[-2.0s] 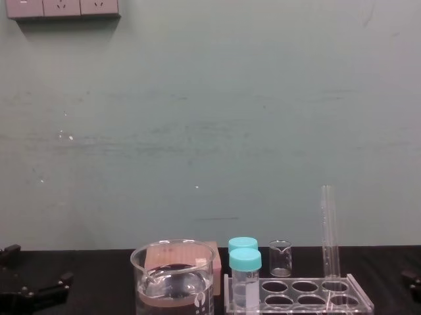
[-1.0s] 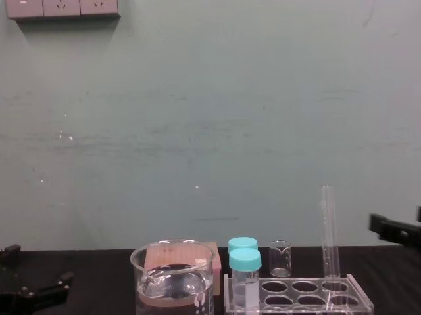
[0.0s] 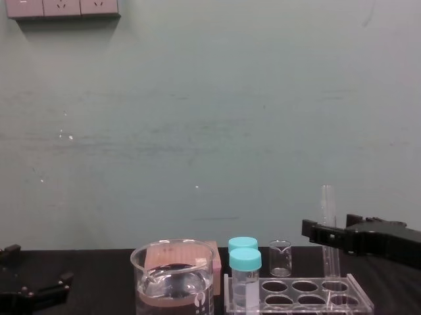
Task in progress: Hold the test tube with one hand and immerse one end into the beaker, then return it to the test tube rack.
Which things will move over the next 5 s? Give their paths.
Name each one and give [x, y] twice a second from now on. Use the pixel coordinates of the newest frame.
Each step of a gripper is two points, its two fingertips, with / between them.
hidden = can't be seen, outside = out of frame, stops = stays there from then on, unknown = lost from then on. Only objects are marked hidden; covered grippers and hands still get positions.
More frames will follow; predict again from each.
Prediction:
glass test tube: [331, 257] [331, 257] [331, 257] [331, 255] [331, 252] [329, 249] [328, 225] [340, 165] [347, 150] [353, 148] [350, 153]
right gripper: [304, 227]/[349, 221] [296, 226]/[339, 220] [301, 226]/[335, 220] [305, 222]/[330, 218] [308, 218]/[324, 215] [307, 215]/[320, 212] [306, 188]/[320, 185] [320, 130]/[332, 127] [327, 115]/[340, 112] [332, 113]/[345, 110] [329, 117]/[343, 114]

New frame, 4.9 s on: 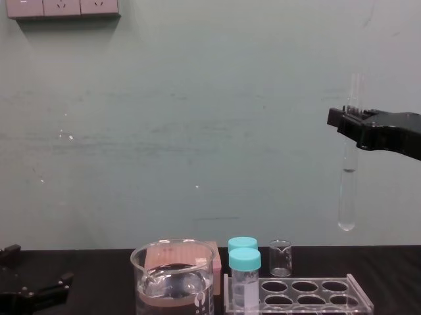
glass test tube: [351, 152] [349, 156] [348, 157] [337, 151] [293, 142] [224, 136] [183, 159] [172, 201] [170, 217] stops
right gripper: [330, 116]/[343, 114] [328, 120]/[341, 117] [327, 121]/[340, 118] [317, 117]/[330, 114] [274, 106]/[287, 103] [204, 96]/[217, 94] [161, 118]/[174, 115] [149, 161]/[162, 158] [146, 179]/[159, 176] [148, 181]/[161, 177] [150, 180]/[162, 176]

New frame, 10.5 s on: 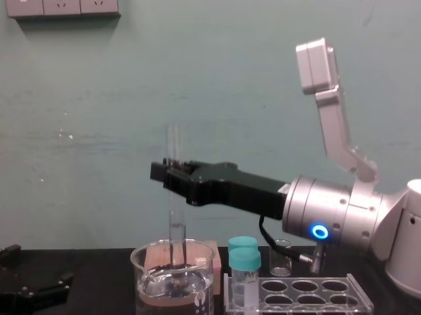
glass test tube: [176, 207] [212, 155] [249, 121] [284, 160] [320, 199] [336, 219] [335, 228] [334, 239] [331, 248] [330, 252] [328, 255]
right gripper: [152, 171]/[164, 167] [190, 117]/[202, 114] [227, 83]/[240, 79] [263, 122]/[275, 119] [298, 162]/[311, 159] [313, 182]/[326, 179] [311, 191]/[324, 188] [309, 204]/[322, 201] [307, 214]/[320, 211] [306, 220]/[318, 217] [303, 222]/[319, 218]

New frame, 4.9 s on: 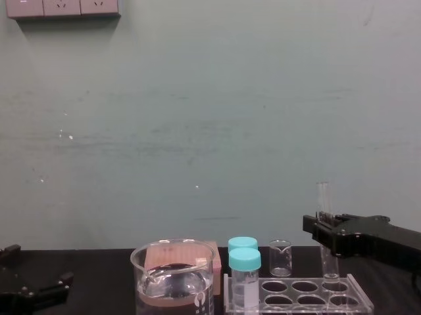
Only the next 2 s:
right gripper: [305, 223]/[318, 220] [298, 219]/[326, 211] [317, 196]/[358, 186] [366, 197]/[409, 188] [388, 246]/[420, 238]

